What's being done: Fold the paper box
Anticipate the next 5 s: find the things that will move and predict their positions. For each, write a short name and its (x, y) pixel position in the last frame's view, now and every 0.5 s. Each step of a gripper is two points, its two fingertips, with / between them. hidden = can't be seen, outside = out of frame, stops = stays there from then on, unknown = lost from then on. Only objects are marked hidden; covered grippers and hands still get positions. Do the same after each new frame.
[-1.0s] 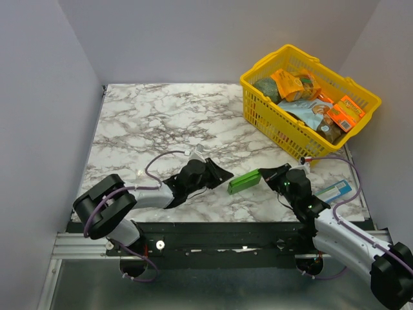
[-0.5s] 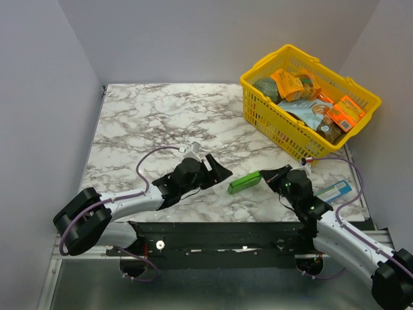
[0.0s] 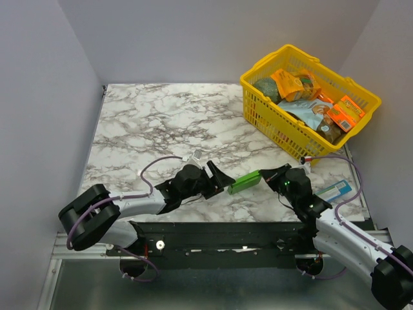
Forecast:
green paper box: (245, 182) (245, 182) (246, 181) (247, 181) (249, 180) (251, 171) (253, 167) (253, 165) (252, 155) stops
robot's left gripper: (224, 188)/(235, 180) (229, 188)/(238, 181) (232, 188)/(239, 182) (233, 188)/(238, 184) (235, 184)/(239, 181) (235, 166)/(239, 164) (235, 163)/(238, 163) (235, 162)/(238, 162) (226, 172)/(226, 172) (219, 163)/(233, 166) (189, 139)/(204, 139)
robot's right gripper: (261, 172)/(261, 172) (260, 172)/(260, 172) (261, 172)/(261, 172) (262, 171)/(262, 171) (264, 170)/(264, 170) (265, 169)/(268, 172) (265, 175)/(276, 182) (274, 161)/(280, 169) (270, 161)/(277, 168) (273, 160)/(283, 165) (263, 163)/(277, 165)

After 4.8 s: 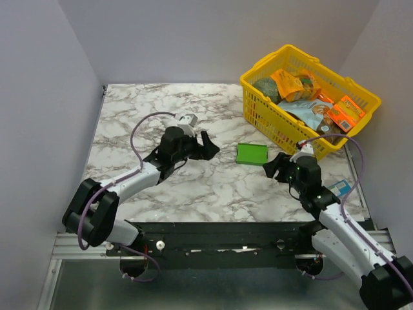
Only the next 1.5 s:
green paper box: (252, 154) (252, 154) (243, 151) (216, 150)
robot's left gripper: (203, 145)/(218, 147) (174, 135)/(190, 133) (153, 137)/(172, 137) (148, 139)/(168, 138)
robot's right gripper: (265, 164)/(278, 167) (259, 157)/(274, 160) (244, 149)/(257, 150) (215, 149)/(230, 148)

